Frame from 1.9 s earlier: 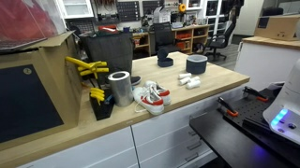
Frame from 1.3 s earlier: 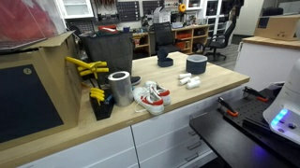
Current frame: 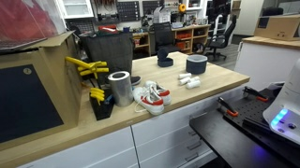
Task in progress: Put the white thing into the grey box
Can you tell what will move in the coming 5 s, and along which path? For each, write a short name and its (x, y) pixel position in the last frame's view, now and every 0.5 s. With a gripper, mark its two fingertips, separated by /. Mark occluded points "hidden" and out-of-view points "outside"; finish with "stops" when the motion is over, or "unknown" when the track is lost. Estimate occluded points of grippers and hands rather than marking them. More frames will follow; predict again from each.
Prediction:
gripper: (223, 24)/(213, 28) (209, 34)/(200, 37) (203, 44)/(196, 47) (203, 45)/(196, 48) (196, 60)/(191, 65) (187, 68)/(183, 73) (185, 70)/(181, 75) (185, 70)/(181, 76) (183, 68)/(181, 74) (184, 71)/(184, 77) (186, 71)/(186, 75)

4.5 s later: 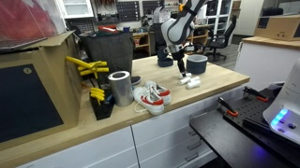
white cylindrical bottle: (185, 76) (185, 75) (185, 75) (184, 71) (185, 60) (188, 53) (193, 56) (196, 59) hidden hidden hidden
gripper: (184, 71)/(184, 76) (186, 72)/(186, 75) (187, 76)/(187, 77) (186, 72)/(186, 74) (187, 59)/(187, 60) (191, 52)/(189, 53) (198, 54)/(196, 55) (201, 59)/(197, 61) (197, 54)/(191, 59) (187, 48)/(182, 54) (182, 51)/(175, 56)

